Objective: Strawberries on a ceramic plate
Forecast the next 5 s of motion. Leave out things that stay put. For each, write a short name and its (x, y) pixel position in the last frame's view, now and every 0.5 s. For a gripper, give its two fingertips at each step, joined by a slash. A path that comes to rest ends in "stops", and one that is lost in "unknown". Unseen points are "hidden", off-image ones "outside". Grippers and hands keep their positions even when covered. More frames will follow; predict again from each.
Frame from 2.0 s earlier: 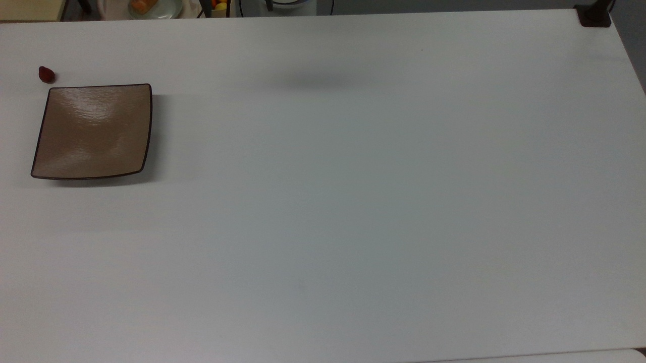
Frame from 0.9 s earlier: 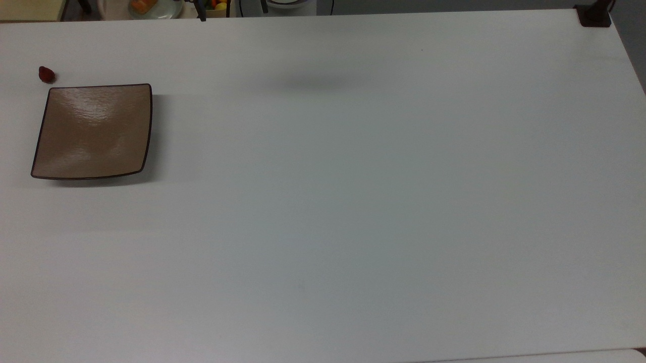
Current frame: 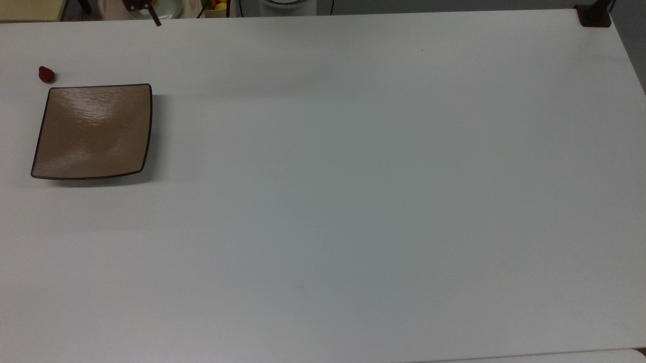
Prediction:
gripper: (159, 20)/outside (126, 23)/(176, 1) (83, 40)/(129, 19) (64, 51)/(107, 31) (43, 65)/(81, 43) (29, 75)/(63, 51) (31, 81)/(60, 56) (41, 81)/(63, 62) (37, 76)/(58, 57) (31, 81)/(52, 65) (34, 80)/(52, 67)

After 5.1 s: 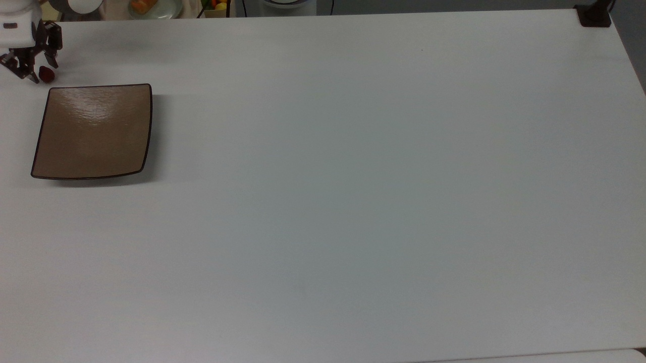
red strawberry: (46, 75) (47, 74) (45, 61) (44, 42) (78, 60) (86, 102) (93, 126) (100, 133) stops
gripper: (36, 81)/(53, 67) (42, 82)/(54, 73) (44, 77)/(54, 68) (39, 44)/(51, 35) (76, 67)/(93, 62) (80, 107)/(97, 106) (88, 133)/(104, 132) (95, 136)/(111, 134) (79, 134)/(119, 129) (72, 103)/(121, 95) (103, 18)/(155, 6)

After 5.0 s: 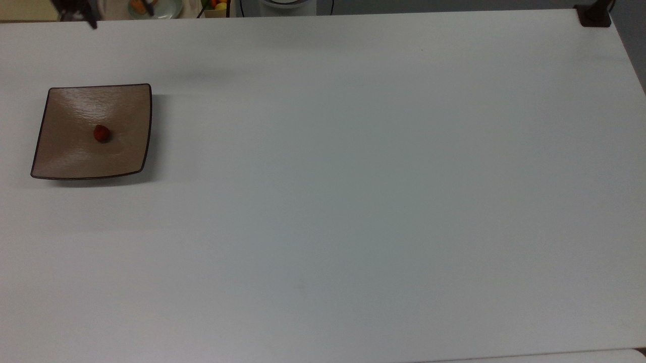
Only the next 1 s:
gripper: (97, 24)/(149, 13) outside (215, 9)/(271, 0)

